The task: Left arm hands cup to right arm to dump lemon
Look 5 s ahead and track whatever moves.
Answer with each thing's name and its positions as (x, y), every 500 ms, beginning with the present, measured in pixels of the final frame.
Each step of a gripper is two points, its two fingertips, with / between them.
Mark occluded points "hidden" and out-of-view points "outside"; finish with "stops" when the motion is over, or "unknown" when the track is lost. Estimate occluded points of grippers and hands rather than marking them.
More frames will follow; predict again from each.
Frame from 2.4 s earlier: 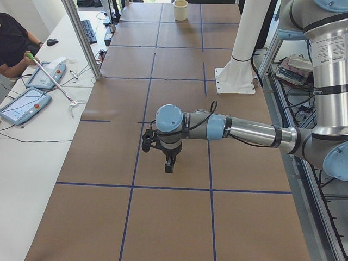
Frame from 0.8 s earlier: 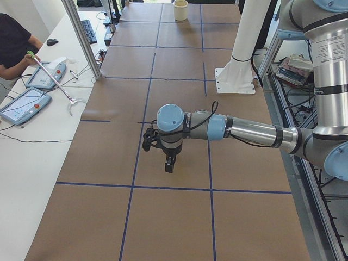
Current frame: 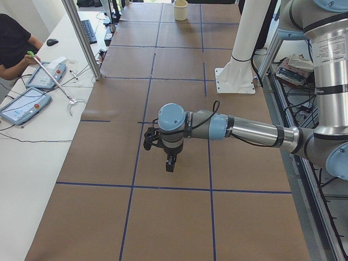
white mug: hidden hidden (170, 145) (170, 142) (169, 138) (164, 101) (161, 68) (165, 60) (170, 53) (174, 47) (177, 46)
robot's left gripper: (171, 168)/(175, 150) (166, 159)/(170, 142) (165, 155)/(168, 140) (167, 155)/(171, 142) (167, 144)/(167, 143) (158, 106)/(158, 105) (163, 70)/(163, 70) (164, 58)/(164, 57) (171, 50)/(170, 50) (178, 49)/(178, 49) (182, 48)/(181, 48)
robot's right gripper: (188, 2)/outside (187, 3)/outside (186, 4)/(184, 0) (186, 5)/(184, 1) (183, 8)/(179, 5) (171, 16)/(167, 12) (167, 34)/(163, 28) (178, 46)/(173, 38) (186, 50)/(181, 42) stops

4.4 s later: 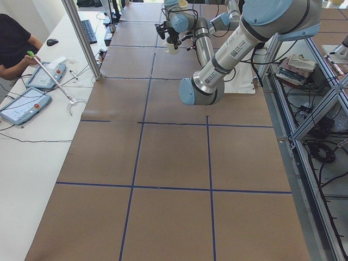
white mug: (173, 48) (176, 47) (179, 45) (180, 44) (182, 43) (183, 42) hidden hidden hidden hidden hidden
robot's left gripper: (176, 49)/(176, 49) (181, 48)/(180, 48) (184, 47)/(184, 47) (187, 47)/(187, 46) (191, 46)/(188, 42) (189, 42)/(184, 32) (179, 43)/(174, 31) (176, 49)/(170, 38) (176, 50)/(170, 39) (178, 53)/(173, 41) (179, 55)/(173, 44)
robot's right gripper: (187, 50)/(182, 42) (187, 50)/(182, 41) (186, 50)/(181, 41) (186, 50)/(181, 41) (185, 50)/(181, 42) (184, 51)/(180, 43) (181, 48)/(178, 40) (172, 32)/(171, 28) (170, 17)/(171, 15) (174, 7)/(175, 9) outside/(179, 5)

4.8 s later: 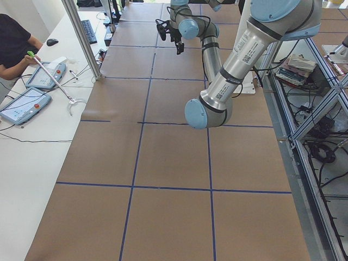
white mug: hidden hidden hidden hidden hidden hidden (155, 4) (157, 13) (162, 31) (166, 48) (170, 50)
robot's left gripper: (178, 54)/(173, 43) (179, 55)/(173, 44) (179, 55)/(173, 43) (179, 54)/(173, 42) (179, 55)/(173, 43) (176, 55)/(171, 44) (176, 56)/(171, 44) (176, 54)/(171, 42) (172, 50)/(167, 39) (171, 49)/(166, 38) (176, 53)/(172, 44)
robot's right gripper: (178, 2)/(179, 7) outside/(178, 3) outside outside outside outside outside/(161, 3) (152, 15)/(154, 20) (159, 42)/(158, 40) (167, 57)/(165, 51) (171, 59)/(170, 52)

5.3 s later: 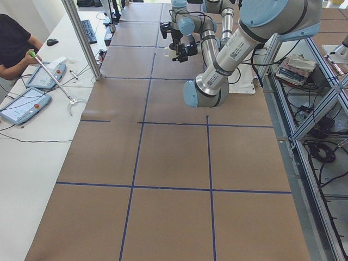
white mug: (172, 51) (173, 51) (174, 52) (175, 51) (174, 57) (172, 77) (169, 97) (167, 117) (165, 135) (166, 145) (167, 148)
robot's left gripper: (178, 55)/(175, 47) (179, 56)/(176, 50) (178, 56)/(177, 53) (178, 53)/(178, 53) (175, 50)/(175, 49) (170, 66)/(170, 66) (168, 98)/(168, 97) (165, 121)/(165, 120) (162, 143)/(162, 142) (164, 149)/(164, 148) (161, 149)/(163, 137)
robot's right gripper: (172, 60)/(171, 52) (175, 60)/(174, 52) (177, 59)/(175, 52) (179, 62)/(176, 53) (180, 66)/(177, 57) (171, 63)/(169, 55) (159, 55)/(157, 47) (150, 38)/(148, 31) (157, 26)/(155, 20) (161, 23)/(159, 17) (163, 19)/(161, 14)

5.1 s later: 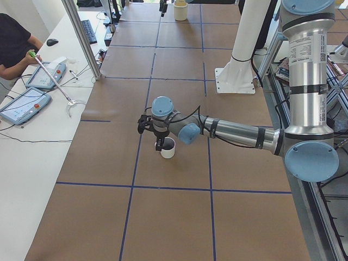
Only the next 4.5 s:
robot's left gripper: (160, 149)/(163, 136) (151, 161)/(157, 144) (161, 184)/(167, 165) (170, 187)/(172, 167) (172, 187)/(174, 166) (171, 184)/(173, 164) (173, 185)/(176, 165) (175, 182)/(178, 163) (178, 176)/(182, 157) (181, 175)/(184, 156)
robot's right gripper: (163, 17)/(161, 12) (171, 6)/(168, 2) (184, 4)/outside (185, 1)/outside stops

